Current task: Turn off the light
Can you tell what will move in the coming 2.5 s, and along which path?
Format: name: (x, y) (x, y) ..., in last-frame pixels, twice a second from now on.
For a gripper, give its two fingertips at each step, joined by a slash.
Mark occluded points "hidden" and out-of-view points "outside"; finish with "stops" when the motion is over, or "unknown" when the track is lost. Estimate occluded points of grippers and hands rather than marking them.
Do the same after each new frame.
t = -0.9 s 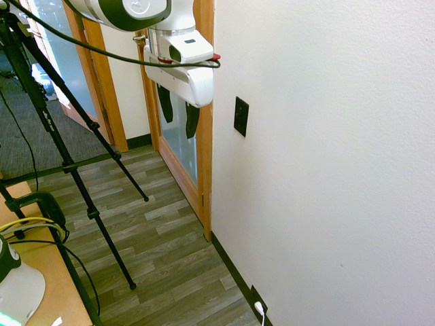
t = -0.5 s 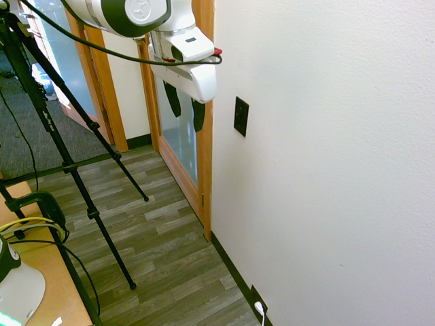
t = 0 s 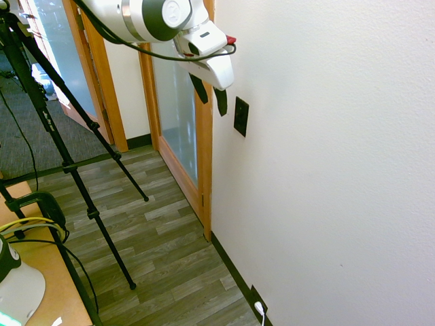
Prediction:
gripper: (224, 112)/(208, 102) (235, 108)/(221, 99) (236, 111)/(223, 101) (237, 109)/(230, 104) (236, 111)/(234, 110) (236, 114)/(236, 114)

